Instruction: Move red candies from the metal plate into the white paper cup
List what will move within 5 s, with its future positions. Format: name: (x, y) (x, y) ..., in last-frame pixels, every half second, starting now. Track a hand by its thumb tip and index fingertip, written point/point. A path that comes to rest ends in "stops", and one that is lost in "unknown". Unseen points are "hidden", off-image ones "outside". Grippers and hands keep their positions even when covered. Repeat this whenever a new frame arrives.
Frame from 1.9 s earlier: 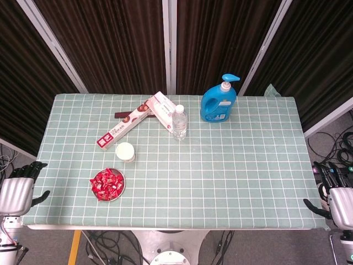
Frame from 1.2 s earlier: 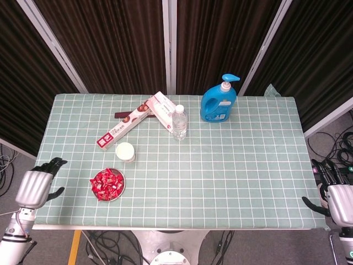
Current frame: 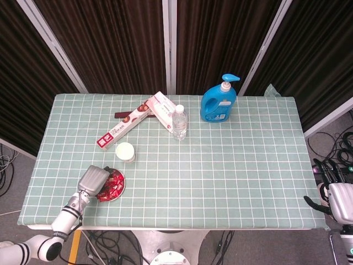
red wrapped candy: (110, 177) (111, 179) (111, 173) (125, 152) (123, 151) (125, 152) stops
red wrapped candy: (104, 198) (105, 198) (105, 198) (105, 198) (105, 198) (105, 198) (105, 198) (105, 198) (105, 198) (107, 203) (109, 205)
left robot hand: (106, 188)/(113, 172) (108, 184)/(111, 176) (108, 177)/(112, 168) (120, 154)/(125, 146) (118, 153)/(123, 145) (114, 155)/(119, 143) (102, 173)/(109, 157) (96, 186)/(104, 169) (94, 190)/(103, 172) (97, 192)/(105, 174) (100, 193)/(108, 176)
right robot hand: (304, 197)/(314, 159) (304, 197)/(313, 159) (304, 197)/(313, 160) (309, 198)/(320, 161) (310, 198)/(321, 161) (309, 198)/(320, 160) stops

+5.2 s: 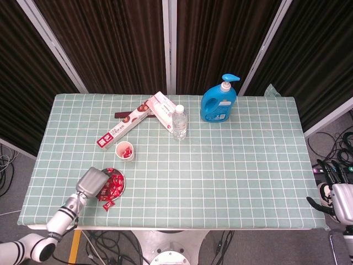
red wrapped candy: (105, 184) (107, 185) (109, 176) (119, 157) (126, 153) stops
left robot hand: (101, 193)/(109, 178) (104, 191)/(110, 181) (107, 181)/(113, 171) (121, 161)/(124, 152) (125, 155)/(131, 145) (117, 176)/(127, 164) (111, 199)/(124, 186) (107, 209)/(120, 197) (105, 209)/(116, 198) (106, 209)/(116, 200) (105, 209)/(113, 201)

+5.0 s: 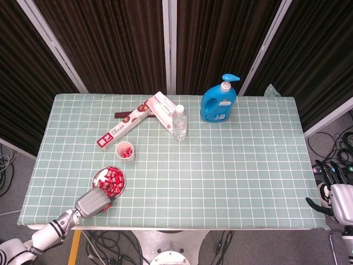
red wrapped candy: (107, 206) (107, 199) (115, 164) (121, 150) (123, 153) stops
red wrapped candy: (113, 178) (113, 178) (113, 178) (113, 178) (113, 178) (113, 178) hidden hidden (113, 178) (109, 165) (119, 150)
left robot hand: (105, 209)/(113, 201) (104, 202)/(113, 194) (112, 167)/(118, 158) (117, 152)/(123, 143) (115, 160)/(122, 146) (108, 182)/(117, 169) (110, 186)/(121, 172) (111, 186)/(120, 174) (110, 183)/(115, 173) (107, 169)/(112, 160) (116, 151)/(121, 143)

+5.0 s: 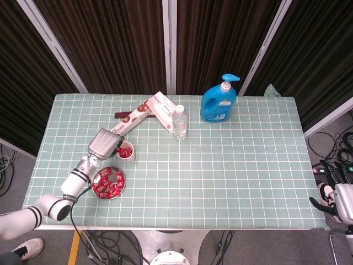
red wrapped candy: (119, 150) (126, 152) stops
red wrapped candy: (105, 183) (105, 183) (105, 183) (105, 183) (105, 183) (105, 184) (106, 184) (108, 167) (121, 154) (123, 152) (127, 152)
left robot hand: (116, 151)/(121, 143) (121, 151)/(127, 142) (100, 165)/(105, 152) (98, 189)/(106, 172) (99, 190)/(109, 174) (101, 190)/(110, 176) (104, 188)/(109, 178) (106, 172)/(112, 162) (119, 157)/(124, 149) (120, 155)/(126, 146) (118, 153)/(124, 143)

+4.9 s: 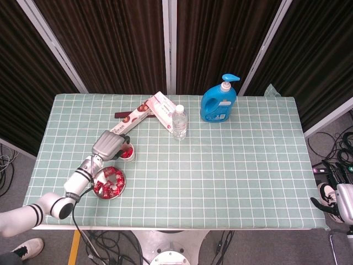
red wrapped candy: (106, 187) (106, 187) (106, 187) (106, 187) (106, 183) (110, 168) (118, 152) (124, 148) stops
left robot hand: (122, 151)/(129, 142) (100, 160)/(106, 149) (104, 192)/(112, 176) (103, 192)/(112, 177) (103, 187)/(109, 176) (107, 172)/(112, 163) (117, 155)/(120, 148) (117, 151)/(120, 142) (103, 162)/(107, 150) (94, 183)/(98, 171) (95, 189)/(100, 176)
right robot hand: (311, 198)/(323, 161) (310, 198)/(321, 160) (307, 198)/(317, 160) (307, 198)/(316, 160) (306, 198)/(316, 160) (307, 197)/(317, 160) (308, 197)/(318, 160) (308, 197)/(318, 160) (306, 197)/(316, 159) stops

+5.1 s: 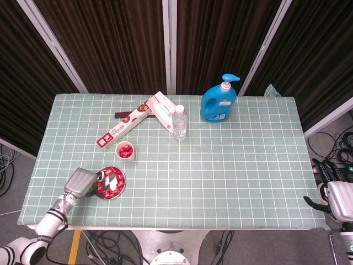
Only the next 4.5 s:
red wrapped candy: (98, 186) (98, 186) (98, 186) (98, 186) (104, 173) (117, 152) (125, 148) stops
left robot hand: (95, 190)/(101, 177) (96, 192)/(102, 178) (97, 191)/(100, 182) (97, 190)/(100, 182) (102, 176)/(105, 169) (114, 155)/(117, 147) (117, 150)/(121, 139) (106, 151)/(111, 135) (103, 180)/(108, 167) (109, 182)/(115, 170)

